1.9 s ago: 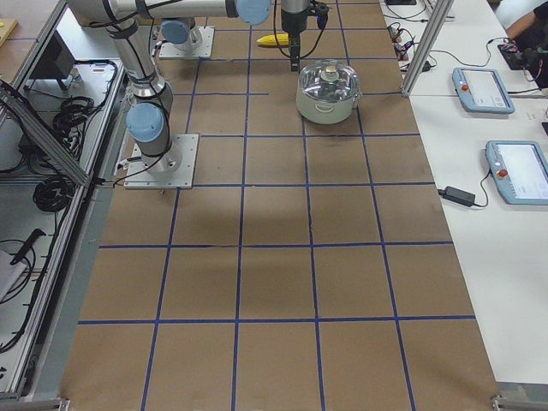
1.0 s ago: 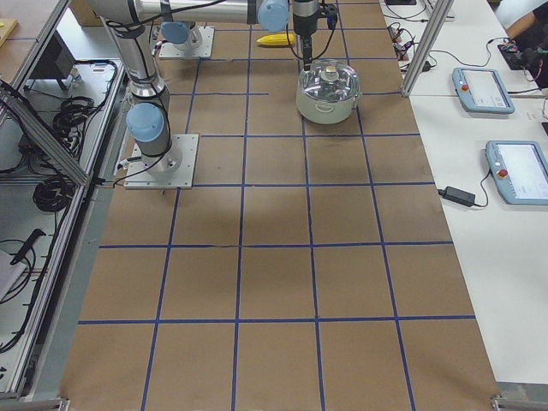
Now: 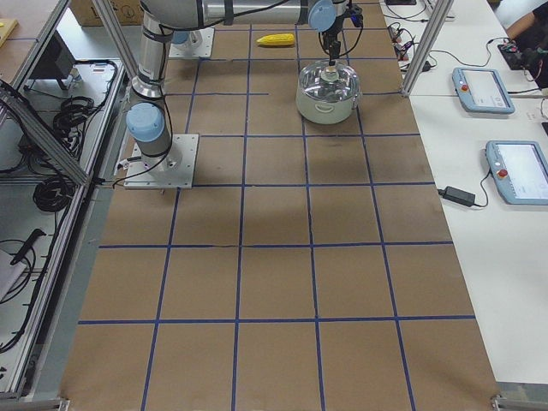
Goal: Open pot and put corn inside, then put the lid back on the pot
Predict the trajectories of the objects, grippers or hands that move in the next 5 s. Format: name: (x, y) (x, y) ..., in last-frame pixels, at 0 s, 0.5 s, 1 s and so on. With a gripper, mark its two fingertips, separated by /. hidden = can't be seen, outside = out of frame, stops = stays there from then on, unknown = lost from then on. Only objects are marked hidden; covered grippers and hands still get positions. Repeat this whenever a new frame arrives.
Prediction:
glass pot lid: (329, 80) (329, 80) (329, 80) (329, 80) (330, 76) (330, 72) (323, 66) (315, 60) (302, 66) (287, 73) (285, 75)
yellow corn cob: (276, 40) (276, 40) (276, 40) (276, 40) (276, 40) (276, 40) (276, 40) (276, 40) (277, 40) (278, 39) (292, 35)
robot's left gripper: outside outside outside outside outside outside outside/(284, 9) (281, 24)/(281, 33) (278, 36)/(277, 45) (278, 41)/(278, 47) (291, 39)/(291, 43)
robot's right gripper: (326, 51)/(332, 66) (322, 62)/(328, 77) (328, 65)/(333, 79) (328, 66)/(333, 79) (328, 70)/(331, 77) (332, 58)/(336, 65) (338, 51)/(342, 60) (318, 46)/(321, 55) (298, 48)/(301, 57) (284, 59)/(287, 68) (284, 61)/(286, 70)

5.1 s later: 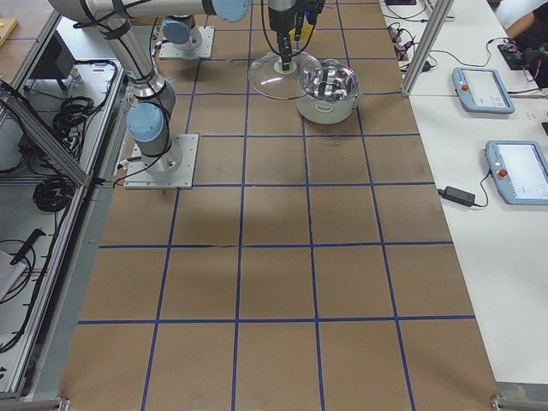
glass pot lid: (285, 75) (286, 75) (286, 75) (286, 75) (286, 75) (290, 75) (299, 76) (308, 76) (316, 76) (323, 75) (327, 76)
yellow corn cob: (296, 34) (314, 39) (321, 59) (326, 80) (328, 89) stops
robot's left gripper: (297, 37)/(297, 41) (316, 42)/(316, 45) (330, 61)/(331, 64) (329, 74)/(330, 79) (328, 55)/(330, 66) (315, 8)/(315, 18) outside outside outside stops
robot's right gripper: (284, 61)/(286, 70) (284, 61)/(287, 71) (284, 61)/(286, 71) (284, 62)/(286, 71) (284, 61)/(286, 70) (285, 60)/(287, 69) (293, 61)/(295, 70) (307, 64)/(308, 73) (317, 56)/(319, 65) (323, 59)/(325, 67) (329, 64)/(331, 72)

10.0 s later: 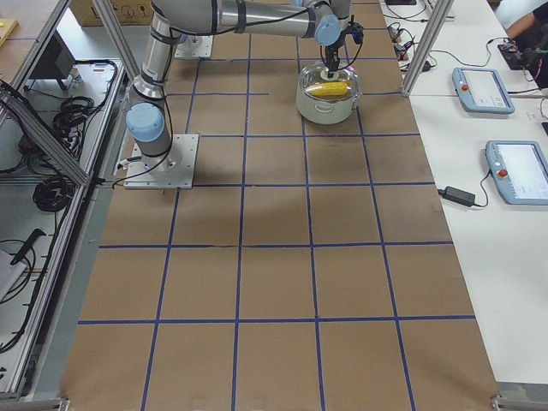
robot's right gripper: (328, 70)/(330, 78) (329, 70)/(330, 78) (329, 70)/(331, 78) (335, 61)/(338, 75) (341, 49)/(343, 65) (333, 41)/(334, 58) (298, 40)/(298, 57) (292, 44)/(293, 61) (295, 49)/(295, 66) stops

